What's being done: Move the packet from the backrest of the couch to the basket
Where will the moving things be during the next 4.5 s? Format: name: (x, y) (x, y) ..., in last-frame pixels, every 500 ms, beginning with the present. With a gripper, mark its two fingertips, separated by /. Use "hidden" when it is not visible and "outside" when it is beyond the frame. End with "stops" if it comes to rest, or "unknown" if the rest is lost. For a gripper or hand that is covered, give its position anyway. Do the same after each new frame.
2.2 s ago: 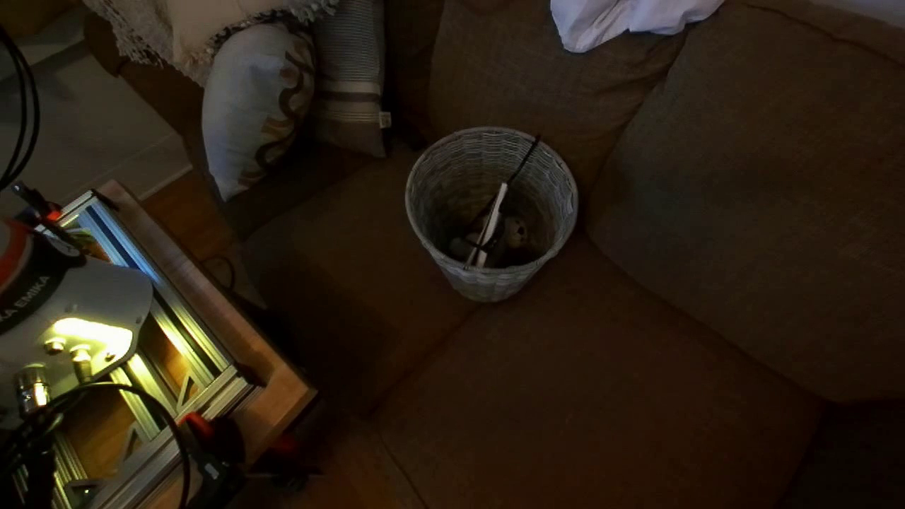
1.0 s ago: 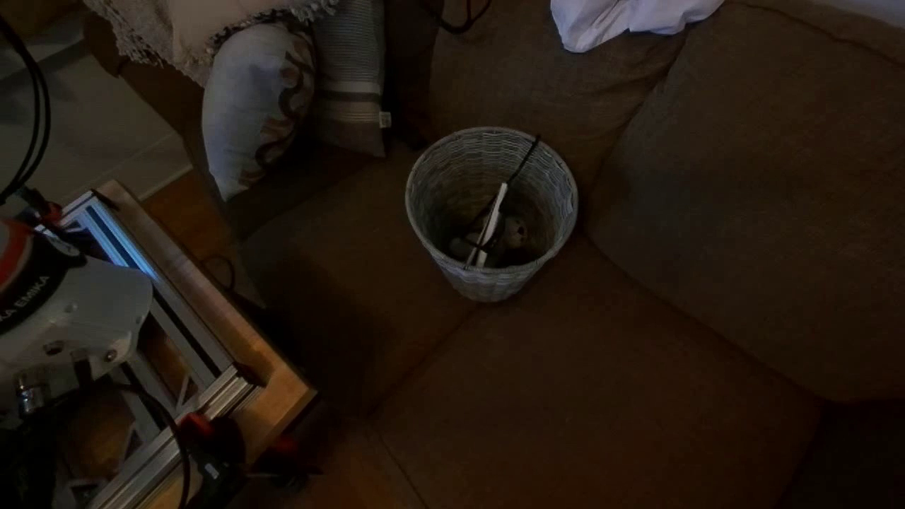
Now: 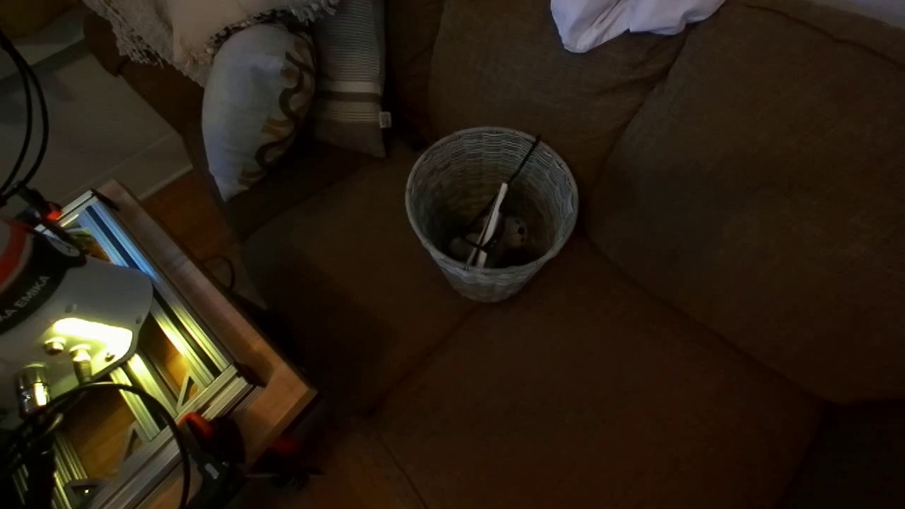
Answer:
purple and yellow plastic packet: hidden hidden hidden hidden hidden hidden (488, 46) (456, 121) (483, 192) (506, 225)
gripper: outside outside outside outside outside outside (432, 56)/(430, 55) (424, 130)/(421, 129) (425, 209)/(418, 202) (430, 177)/(409, 150)

